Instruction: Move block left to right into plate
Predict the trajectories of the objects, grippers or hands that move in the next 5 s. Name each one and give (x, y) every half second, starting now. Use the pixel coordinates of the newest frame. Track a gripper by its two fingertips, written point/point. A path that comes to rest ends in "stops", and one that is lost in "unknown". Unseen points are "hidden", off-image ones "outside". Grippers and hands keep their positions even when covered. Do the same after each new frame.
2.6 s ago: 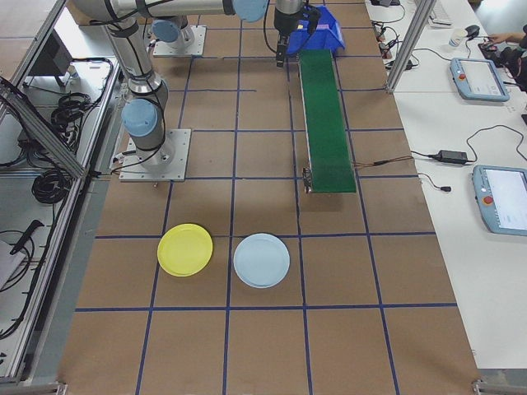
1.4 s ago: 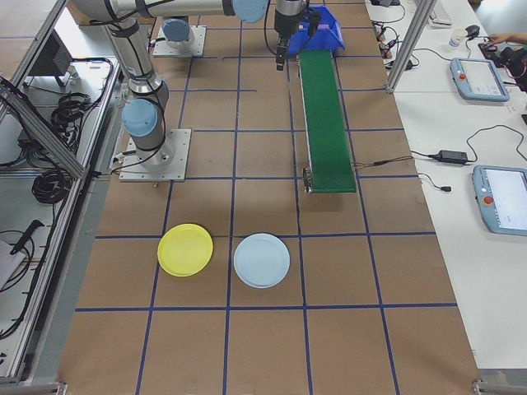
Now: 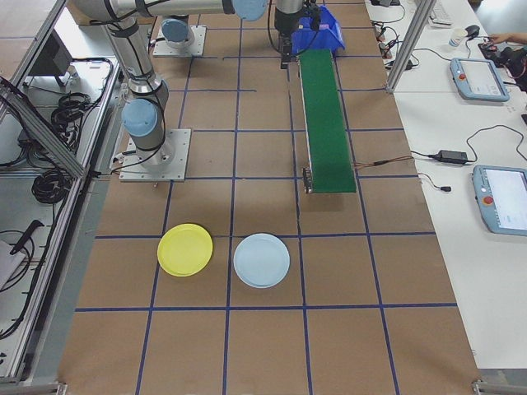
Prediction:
yellow block: hidden hidden hidden hidden (318, 32) (319, 46) (319, 55) (319, 60) (320, 64) (320, 69) (321, 74)
robot's left gripper: (296, 26)/(294, 34) (296, 35)/(295, 38) (305, 13)/(304, 16) outside/(312, 2) (318, 33)/(317, 37) (320, 42)/(318, 51) (322, 37)/(320, 47) (323, 5)/(323, 16) outside/(326, 10) (327, 13)/(328, 23) (326, 22)/(327, 33)

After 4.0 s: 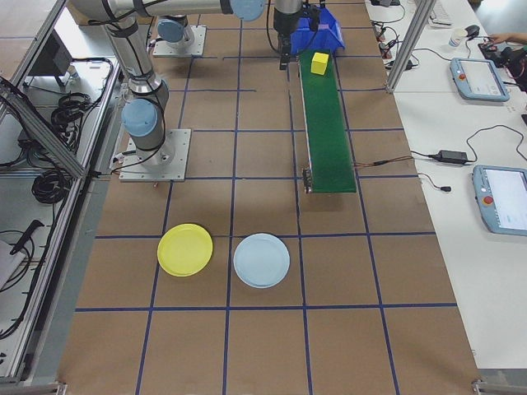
yellow block: (319, 63) (320, 68) (321, 73) (322, 78) (323, 84) (323, 89) (324, 94) (324, 100) hidden hidden hidden
purple block: hidden hidden hidden hidden hidden hidden hidden (314, 51) (314, 54) (315, 60) (315, 64)
robot's left gripper: outside/(326, 10) (327, 12)/(328, 23) (326, 22)/(327, 33) (324, 33)/(325, 38) (327, 22)/(327, 25) (329, 2)/(329, 4) (320, 33)/(320, 35) (313, 43)/(313, 52) (319, 28)/(319, 39) outside/(305, 1) outside
robot's right gripper: (282, 52)/(283, 69) (282, 52)/(283, 69) (282, 52)/(283, 69) (281, 52)/(283, 70) (284, 53)/(285, 71) (294, 67)/(292, 86) (309, 95)/(305, 116) (326, 126)/(322, 148) (330, 134)/(326, 156) (330, 132)/(329, 155) (335, 130)/(332, 153)

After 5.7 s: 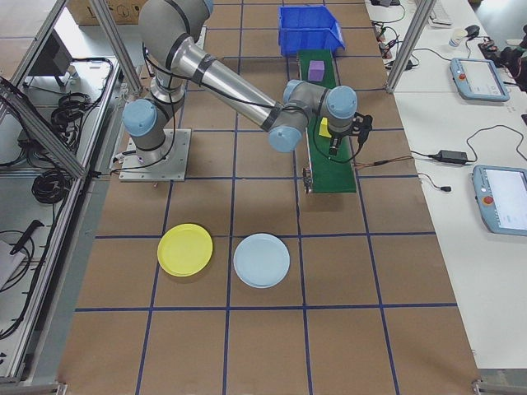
yellow block: (328, 127) (329, 133) (331, 138) (329, 148) (327, 157) (325, 167) (274, 195) (231, 217) (205, 228) (179, 239) (176, 240)
purple block: (316, 71) (317, 75) (318, 80) hidden hidden hidden hidden (322, 110) (323, 116) (324, 122) (324, 127)
robot's right gripper: (342, 127)/(336, 149) (340, 122)/(334, 144) (338, 127)/(331, 148) (337, 137)/(332, 157) (334, 150)/(333, 155) (327, 165)/(326, 170) (280, 195)/(279, 201) (219, 220)/(216, 227) (187, 226)/(174, 245) (185, 232)/(168, 255) (220, 230)/(206, 254)

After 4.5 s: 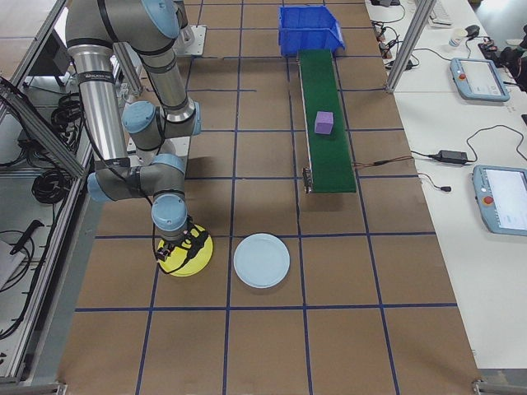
purple block: (324, 123) (324, 128) (325, 134) (326, 141) (327, 148) (329, 156) (324, 170) (304, 198) (284, 226) (272, 242) (270, 246)
robot's right gripper: (185, 233)/(169, 256) (227, 228)/(213, 252) (291, 193)/(285, 217) (320, 163)/(316, 186) (334, 142)/(329, 164) (334, 140)/(329, 162) (335, 161)/(333, 168) (329, 177)/(328, 183) (293, 219)/(292, 227) (271, 242)/(269, 256) (267, 237)/(265, 263)

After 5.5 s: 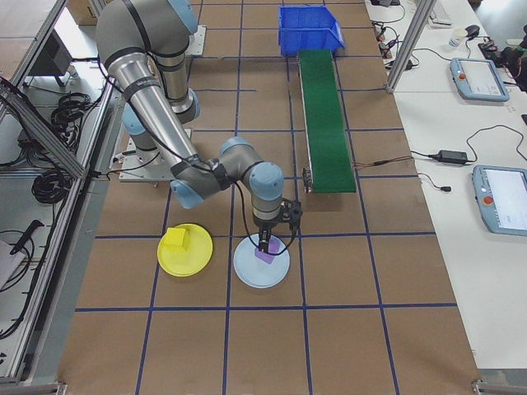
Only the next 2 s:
robot's right gripper: (268, 222)/(265, 248) (286, 153)/(284, 175) (284, 77)/(284, 94) (278, 50)/(277, 67) (279, 51)/(278, 68)

